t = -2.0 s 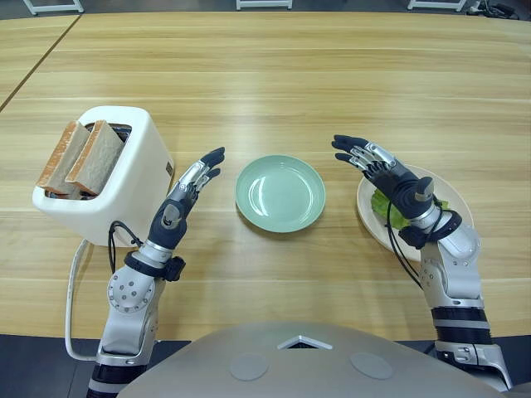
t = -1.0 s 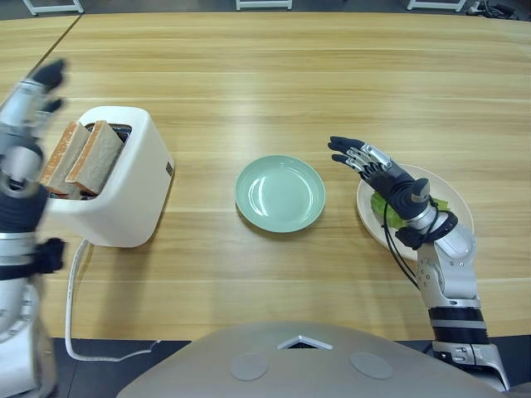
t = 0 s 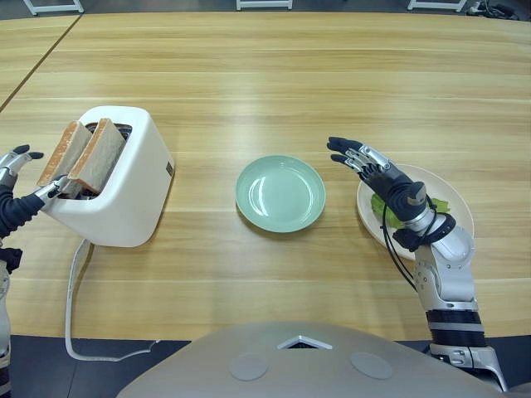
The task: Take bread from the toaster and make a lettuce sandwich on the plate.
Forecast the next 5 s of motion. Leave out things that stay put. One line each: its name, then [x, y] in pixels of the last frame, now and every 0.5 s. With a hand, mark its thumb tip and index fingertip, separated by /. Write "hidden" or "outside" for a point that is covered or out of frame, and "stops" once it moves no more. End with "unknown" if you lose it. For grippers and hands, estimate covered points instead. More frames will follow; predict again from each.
bread slice: [68, 161] [66, 159] [57, 148] [35, 95] [125, 130] [215, 164] [286, 194] [283, 203] stops
green lettuce leaf: [404, 205] [404, 205] [404, 205] [404, 205] [404, 205] [404, 205] [404, 205] [404, 205] [404, 205] [404, 204] [406, 194]
green plate: [280, 193] [280, 193] [280, 193] [280, 193] [280, 193] [281, 193] [282, 195] [283, 204] stops
cream plate: [416, 213] [416, 213] [416, 213] [416, 213] [416, 213] [416, 213] [416, 213] [416, 213] [416, 213] [417, 209] [424, 195]
left robot hand: [69, 177]/[42, 155] [70, 182]/[47, 159] [52, 167]/[34, 149] [7, 94]/[2, 86] [106, 137]/[106, 124] [206, 180]/[211, 161] [286, 215]/[292, 186] [283, 217]/[275, 161] [253, 211]/[252, 156] [250, 212]/[251, 155] [247, 211]/[250, 154]
right robot hand: [419, 185]/[329, 139] [419, 186]/[329, 140] [416, 187]/[327, 141] [412, 187]/[325, 142] [409, 179]/[324, 133] [407, 171]/[323, 125] [407, 166]/[324, 119] [410, 181]/[343, 131] [407, 214]/[396, 168] [412, 223]/[400, 184] [420, 193]/[405, 181]

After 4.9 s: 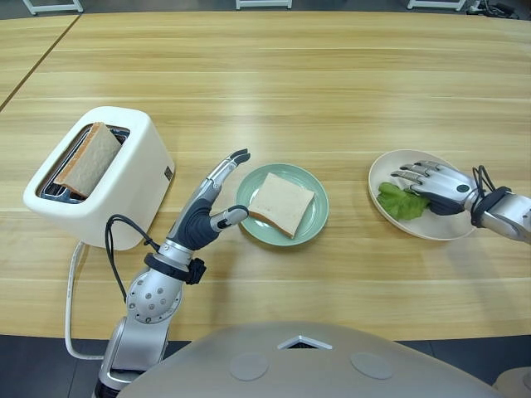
bread slice: [90, 162] [90, 162] [90, 162] [90, 162] [90, 162] [90, 162] [90, 162] [90, 162] [90, 161] [105, 154] [169, 135]
green lettuce leaf: [407, 201] [402, 167] [316, 178] [273, 194] [274, 202] [283, 203] stops
left robot hand: [247, 211]/[250, 154] [247, 211]/[250, 154] [235, 201]/[240, 148] [230, 198]/[236, 147] [227, 198]/[235, 145] [223, 199]/[232, 140] [157, 190]/[140, 145] [98, 180]/[58, 145] [92, 176]/[68, 151] [99, 172]/[82, 151] [157, 150]/[143, 127]
right robot hand: [419, 201]/[404, 190] [421, 159]/[407, 146] [333, 168]/[318, 157] [288, 185]/[271, 174] [293, 203]/[270, 177] [311, 219]/[280, 167] [319, 216]/[295, 160] [326, 215]/[307, 155] [327, 216]/[309, 156] [326, 214]/[309, 154] [328, 204]/[313, 143]

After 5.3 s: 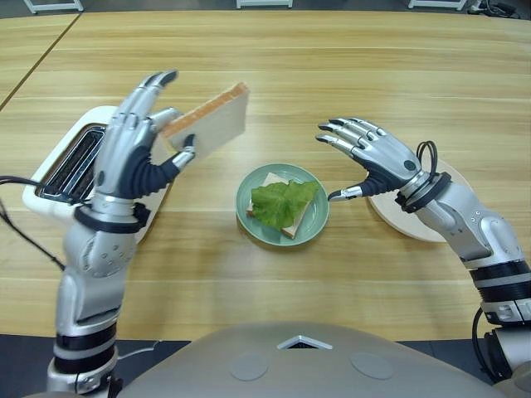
bread slice: [281, 205] [283, 200] [286, 204] [287, 208] [286, 207] [285, 206] [286, 206] [286, 204] [284, 202] [282, 195] [274, 169]
bread slice: [207, 123] [278, 166] [291, 186] [293, 193] [289, 192] [287, 191] [287, 191] [286, 190] [285, 188] [283, 181] [276, 155]
green lettuce leaf: [283, 203] [284, 200] [287, 205] [289, 208] [288, 208] [288, 208] [288, 208] [287, 206] [286, 203] [283, 196] [276, 169]
green plate: [282, 204] [283, 200] [286, 203] [288, 206] [288, 206] [287, 206] [288, 206] [287, 204] [285, 202] [282, 195] [275, 168]
left robot hand: [192, 137]/[179, 113] [268, 180]/[273, 158] [283, 206]/[295, 184] [300, 226]/[303, 179] [282, 233]/[273, 170] [253, 239]/[242, 179] [245, 247]/[238, 188] [247, 252]/[244, 206] [252, 258]/[251, 232] [256, 258]/[258, 248] [259, 233]/[260, 218]
right robot hand: [329, 197]/[315, 137] [329, 188]/[320, 129] [328, 188]/[318, 130] [324, 195]/[313, 137] [318, 231]/[293, 178] [319, 269]/[282, 218] [320, 259]/[283, 200] [320, 249]/[291, 199] [322, 256]/[303, 229] [320, 257]/[311, 247] [305, 232]/[297, 222]

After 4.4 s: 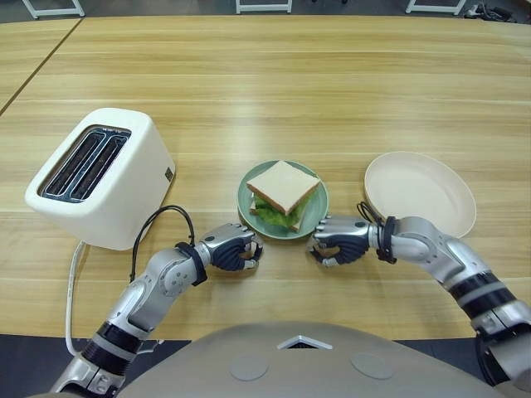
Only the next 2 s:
bread slice: [283, 200] [276, 175] [269, 149] stops
bread slice: [284, 187] [278, 160] [271, 134] stops
green lettuce leaf: [285, 201] [277, 175] [270, 148] stops
green plate: [283, 200] [276, 173] [270, 147] stops
left robot hand: [256, 263]/[257, 254] [258, 238]/[260, 224] [261, 214]/[262, 194] [220, 218]/[240, 175] [179, 222]/[217, 157]
right robot hand: [323, 262]/[314, 252] [308, 237]/[300, 227] [294, 211]/[286, 201] [337, 200]/[302, 171] [381, 189]/[317, 140]

